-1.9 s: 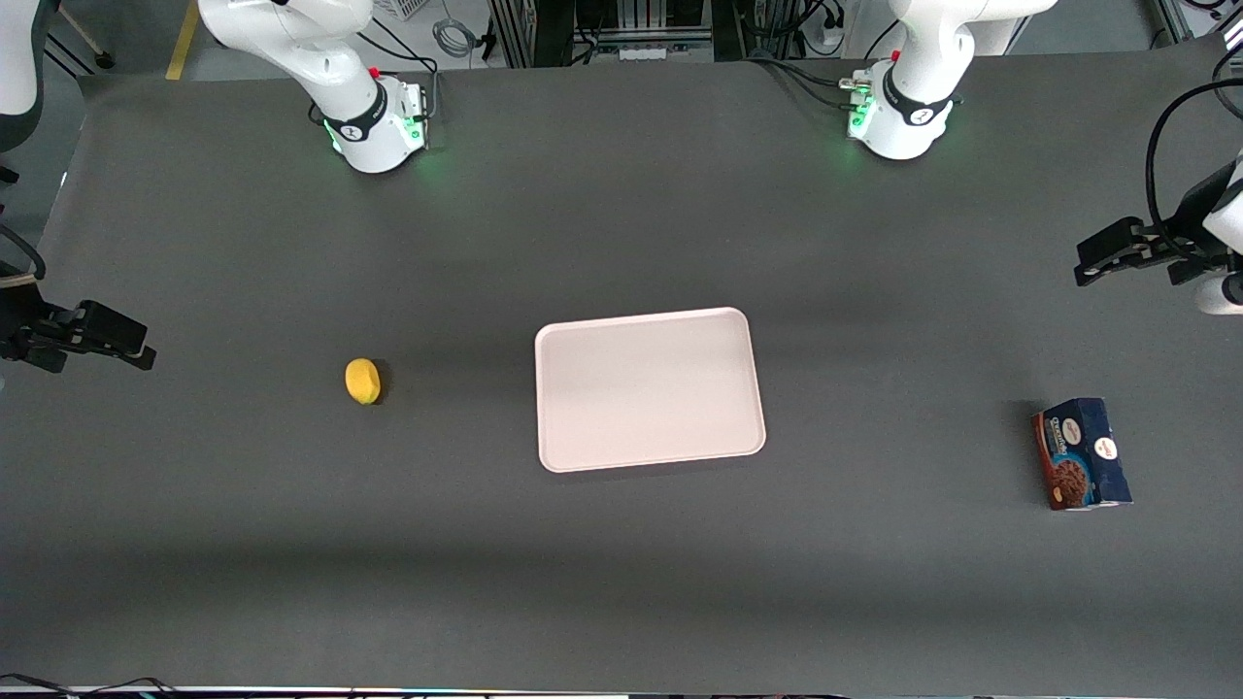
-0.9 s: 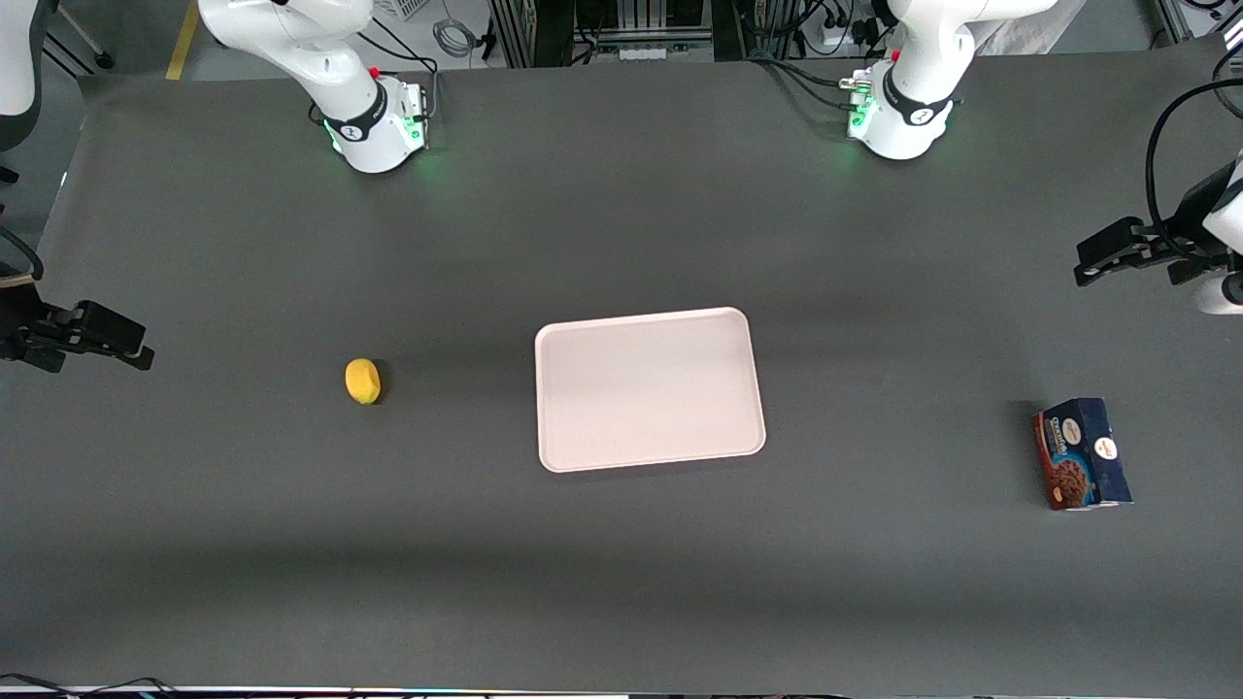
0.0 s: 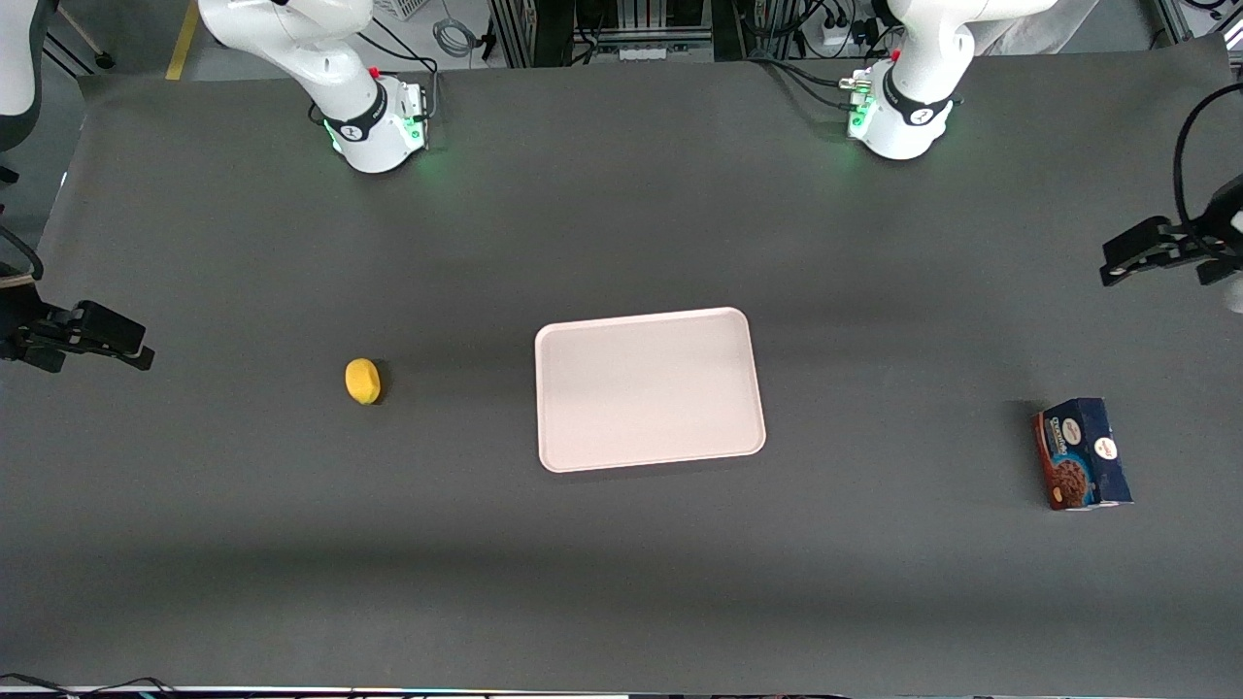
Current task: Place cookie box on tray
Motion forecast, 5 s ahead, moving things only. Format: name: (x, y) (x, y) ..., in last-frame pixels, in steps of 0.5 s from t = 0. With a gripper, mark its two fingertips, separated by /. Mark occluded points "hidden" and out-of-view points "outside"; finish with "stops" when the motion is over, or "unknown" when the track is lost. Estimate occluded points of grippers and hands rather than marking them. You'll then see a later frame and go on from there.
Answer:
right gripper: (1101, 270)/(1105, 284) (1123, 293)/(1126, 305) (1098, 336)/(1104, 342) (1076, 374)/(1095, 372) (1065, 398)/(1099, 396) (1056, 419)/(1097, 417) (1051, 433)/(1095, 431) (1051, 439)/(1095, 437) (1056, 449)/(1097, 447) (1072, 451)/(1103, 449) (1086, 456)/(1114, 454)

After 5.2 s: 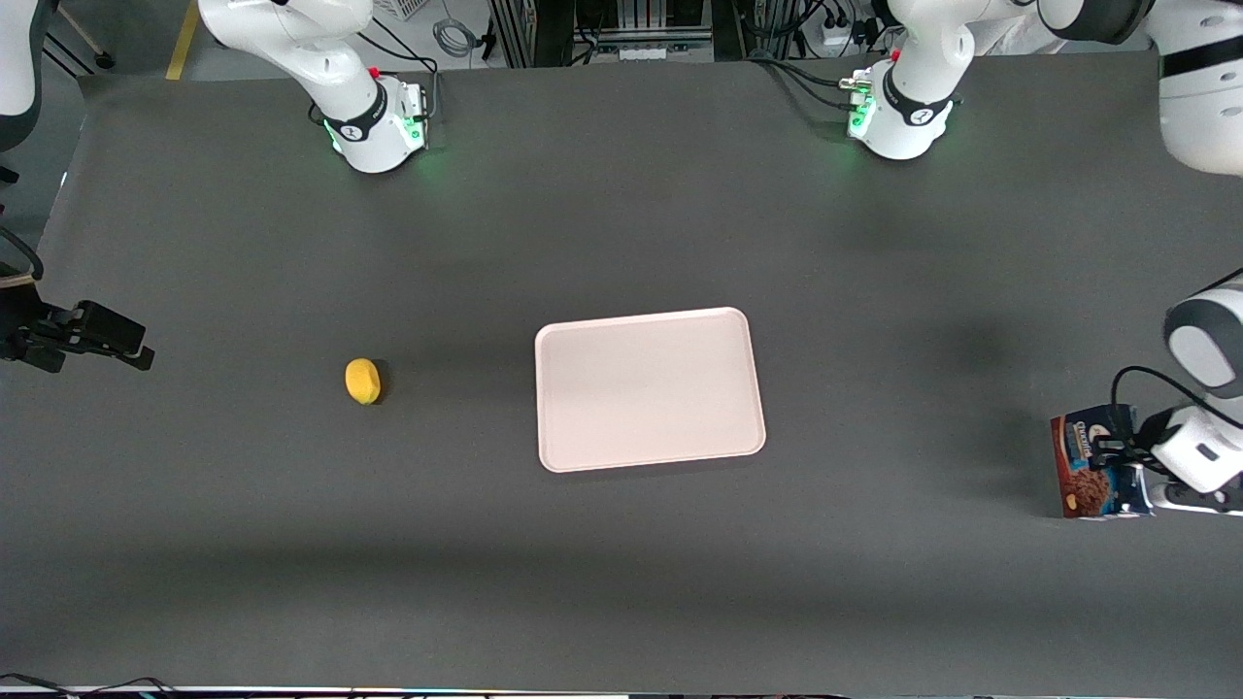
blue cookie box: (1101, 462) (1212, 435) (1169, 421) (932, 357) (794, 335) (746, 357) (710, 363) (702, 365) (712, 361) stops
right gripper: (1091, 458)/(1121, 456) (1208, 433)/(1239, 431) (1165, 419)/(1198, 415) (921, 355)/(952, 348) (778, 335)/(807, 329) (732, 355)/(759, 349) (696, 360)/(724, 357) (688, 362)/(715, 360) (698, 359)/(726, 357) stops

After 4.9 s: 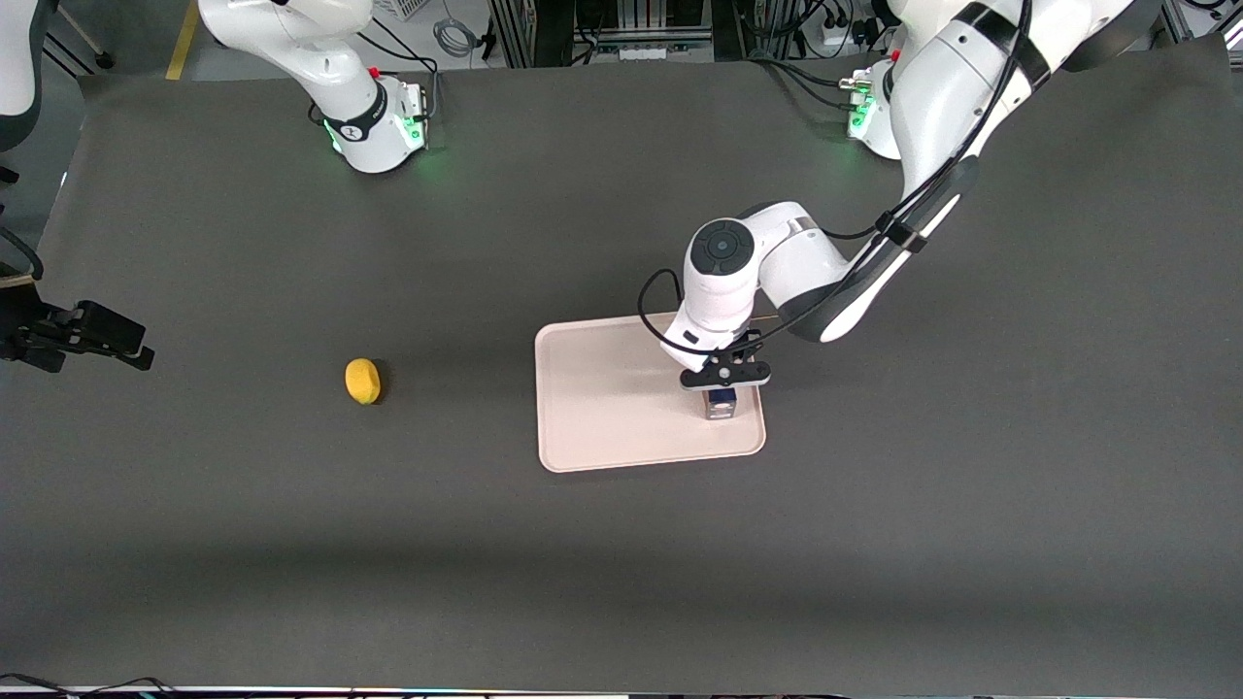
right gripper: (703, 361)/(730, 359) (693, 362)/(741, 358) (693, 360)/(743, 356) (705, 337)/(757, 332) (831, 291)/(881, 289) (1007, 276)/(1048, 273) (1080, 275)/(1097, 274) (1082, 270)/(1087, 284) stops

